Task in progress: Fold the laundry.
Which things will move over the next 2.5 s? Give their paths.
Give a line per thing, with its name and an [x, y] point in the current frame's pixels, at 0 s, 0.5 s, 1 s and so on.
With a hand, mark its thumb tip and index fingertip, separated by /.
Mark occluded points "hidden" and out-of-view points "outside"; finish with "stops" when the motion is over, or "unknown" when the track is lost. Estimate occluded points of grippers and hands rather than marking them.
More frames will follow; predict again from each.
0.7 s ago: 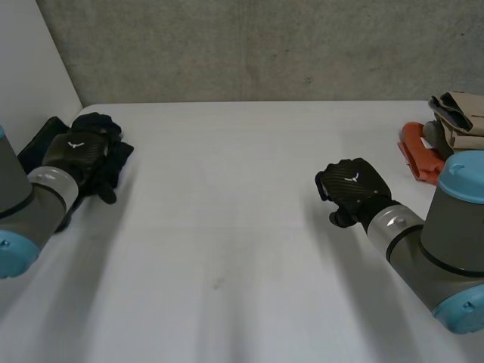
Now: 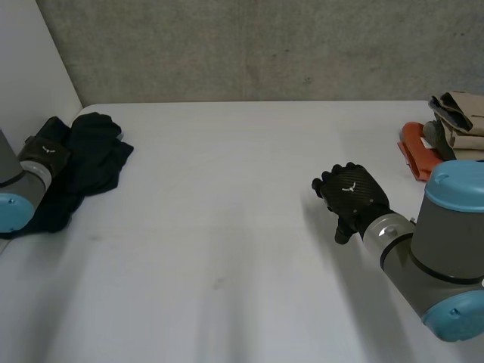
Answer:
dark navy garment: [68, 174] [76, 144] [136, 188] [197, 231] [221, 226] [258, 225]
left black-gloved robot hand: [64, 174]/[68, 154] [74, 95]/[86, 82] [104, 209]/[124, 175] [134, 322]/[163, 269] [179, 245]/[201, 193] [259, 186]/[292, 116]
right black-gloved robot hand: [340, 240]/[315, 185] [352, 234]/[327, 176] [354, 235]/[327, 177] [355, 236]/[327, 177] [369, 221]/[345, 159] [391, 198]/[375, 132]

